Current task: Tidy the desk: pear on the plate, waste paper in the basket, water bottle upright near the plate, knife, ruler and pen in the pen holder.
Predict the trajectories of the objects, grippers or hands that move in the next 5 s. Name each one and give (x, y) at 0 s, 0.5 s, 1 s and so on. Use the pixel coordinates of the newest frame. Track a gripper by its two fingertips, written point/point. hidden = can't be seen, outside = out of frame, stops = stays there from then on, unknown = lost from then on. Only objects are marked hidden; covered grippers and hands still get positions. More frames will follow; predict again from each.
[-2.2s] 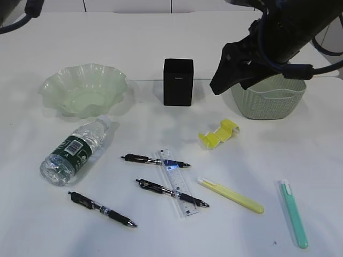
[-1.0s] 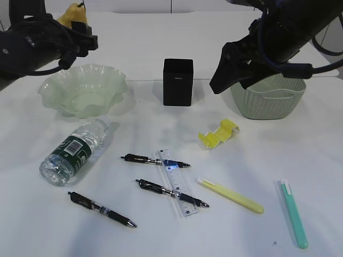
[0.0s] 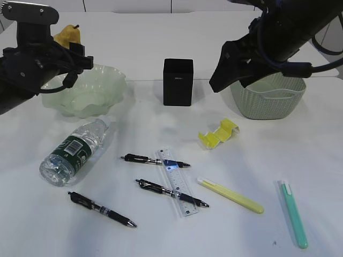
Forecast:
yellow pear: (68, 41) (68, 45) (75, 49) (80, 58) (71, 70) (74, 79) (75, 78) (77, 78) (78, 77) (81, 78) (83, 80)
robot's left gripper: (57, 45)/(82, 48) (56, 52)/(82, 54) (66, 52)/(90, 54) (71, 61)/(94, 63) (60, 69)/(82, 71) (64, 82)/(86, 83) (66, 81)/(88, 82) (68, 86)/(89, 87) (69, 88)/(90, 90) (73, 76)/(94, 78) (75, 82)/(95, 84)
robot's right gripper: (215, 88)/(238, 83) (215, 87)/(238, 83) (215, 87)/(238, 82) (214, 86)/(238, 81) (214, 83)/(237, 78) (213, 80)/(237, 76) (213, 79)/(237, 75) (213, 77)/(236, 73) stops

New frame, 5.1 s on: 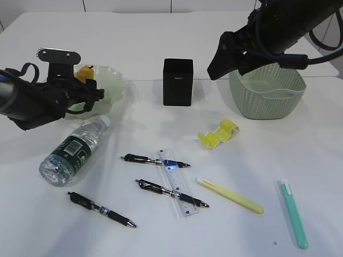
robot's left gripper: (75, 82)/(96, 84) (75, 82)/(96, 83) (74, 82)/(95, 84) (74, 82)/(95, 83) (74, 82)/(95, 83) (73, 83)/(95, 84) (73, 83)/(95, 84) (73, 82)/(95, 82) (75, 82)/(98, 82) (72, 77)/(95, 77) (74, 79)/(96, 79)

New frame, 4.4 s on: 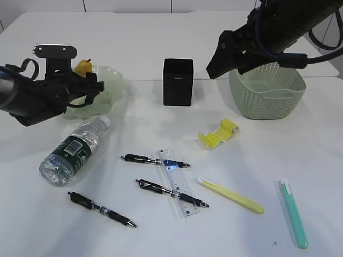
yellow pear: (83, 75) (83, 75) (84, 79) (85, 82) (84, 83) (83, 84) (84, 82) (87, 80) (83, 94) (82, 99) (82, 99)
robot's left gripper: (73, 79)/(96, 78) (73, 78)/(96, 78) (76, 85)/(98, 85) (76, 86)/(98, 86) (76, 87)/(98, 87) (73, 88)/(96, 88) (74, 83)/(97, 82) (76, 83)/(100, 82) (74, 84)/(98, 82) (75, 82)/(98, 80) (77, 73)/(101, 72)
robot's right gripper: (212, 74)/(236, 70) (211, 71)/(235, 67) (211, 70)/(235, 66) (211, 69)/(235, 65) (210, 69)/(234, 65) (210, 69)/(234, 65) (210, 68)/(234, 64) (210, 68)/(234, 64) (209, 67)/(233, 64) stops

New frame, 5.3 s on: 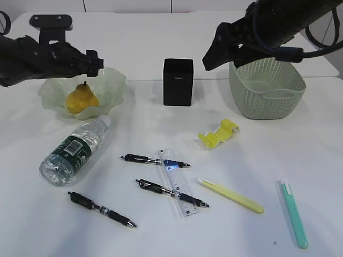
robot's left gripper: (77, 63)/(101, 63) (73, 41)/(99, 45) outside/(84, 5) outside outside outside outside outside outside/(10, 16) outside/(11, 17) outside/(14, 22)
robot's right gripper: (207, 66)/(232, 63) (207, 66)/(232, 63) (210, 69)/(235, 65) (215, 78)/(239, 73) (215, 79)/(239, 74) (215, 79)/(240, 77) (215, 80)/(240, 79) (215, 82)/(242, 83) (215, 83)/(242, 85) (216, 87)/(244, 89) (217, 89)/(244, 91)

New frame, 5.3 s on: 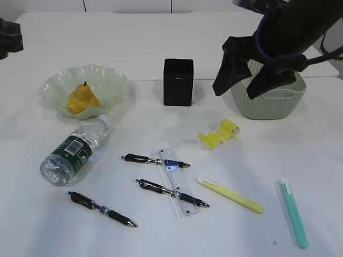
robot's left gripper: outside/(18, 28) (3, 34)/(23, 38) outside/(16, 34) outside/(15, 36) (8, 52)/(25, 48) (6, 52)/(22, 47) (17, 59)/(34, 56) (28, 69)/(44, 69) (29, 70)/(44, 70) (34, 77)/(49, 77) (35, 78)/(50, 78)
robot's right gripper: (218, 92)/(246, 94) (218, 92)/(246, 95) (218, 91)/(246, 95) (218, 91)/(246, 95) (217, 91)/(246, 95) (217, 91)/(246, 96) (218, 92)/(246, 96) (218, 94)/(247, 98) (220, 96)/(249, 100) (220, 112)/(248, 114) (228, 109)/(255, 109)

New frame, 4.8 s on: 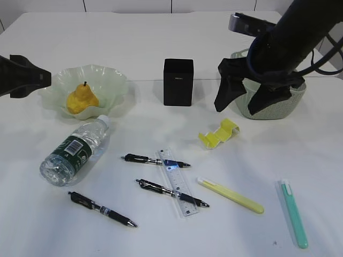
robot's left gripper: (35, 78)/(50, 77) (35, 78)/(50, 78) (38, 82)/(53, 82) (38, 83)/(52, 83) (37, 82)/(52, 83) (37, 82)/(52, 83) (38, 83)/(53, 84) (41, 89)/(56, 90) (41, 89)/(56, 90) (43, 92)/(57, 93) (43, 92)/(57, 94)
robot's right gripper: (219, 108)/(247, 110) (243, 106)/(270, 103) (230, 91)/(255, 82) (229, 102)/(251, 89) (227, 116)/(247, 102) (217, 113)/(236, 101) (215, 118)/(234, 105) (215, 128)/(233, 116) stops

